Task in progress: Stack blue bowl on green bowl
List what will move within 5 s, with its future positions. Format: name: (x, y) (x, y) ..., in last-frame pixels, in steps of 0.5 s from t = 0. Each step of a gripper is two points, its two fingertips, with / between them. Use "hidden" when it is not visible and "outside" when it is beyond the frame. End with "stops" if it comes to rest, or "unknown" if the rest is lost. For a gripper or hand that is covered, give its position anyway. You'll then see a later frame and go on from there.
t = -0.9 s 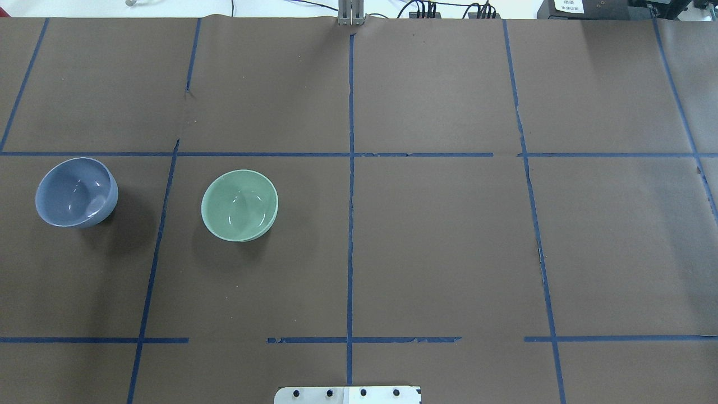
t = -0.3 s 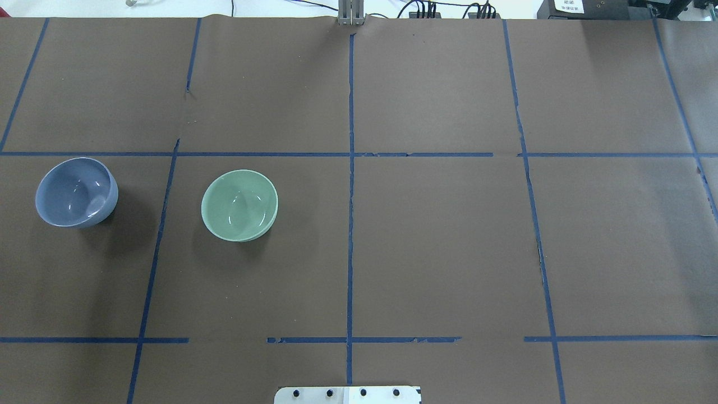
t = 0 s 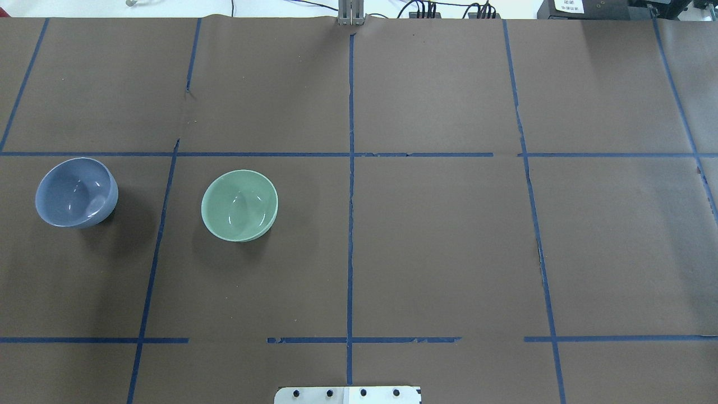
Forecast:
blue bowl: (77, 193) (77, 193) (77, 193) (77, 193) (79, 202) (52, 165) (73, 137) (173, 162) (212, 177) (230, 187) (237, 203)
black gripper: outside outside (61, 202)/(16, 203) (60, 207)/(32, 207) (52, 205)/(47, 206) (19, 170)/(15, 171) (37, 147)/(32, 148) (141, 177)/(135, 178) (182, 191)/(177, 192) (201, 198)/(194, 199) (208, 194)/(182, 201)

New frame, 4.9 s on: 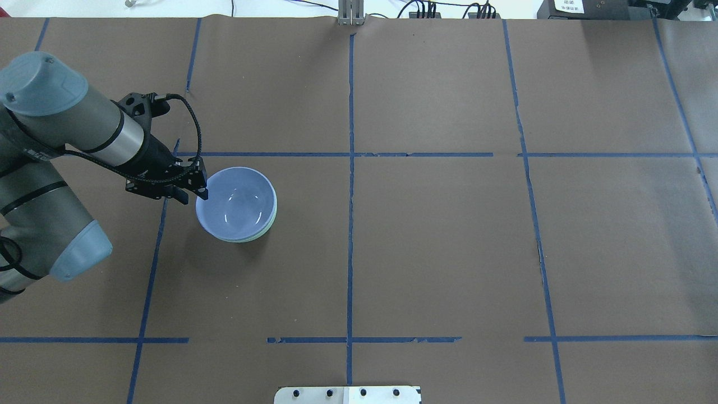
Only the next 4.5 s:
black gripper: (206, 198)/(186, 203) (212, 187)/(171, 197) outside outside outside outside outside outside outside outside

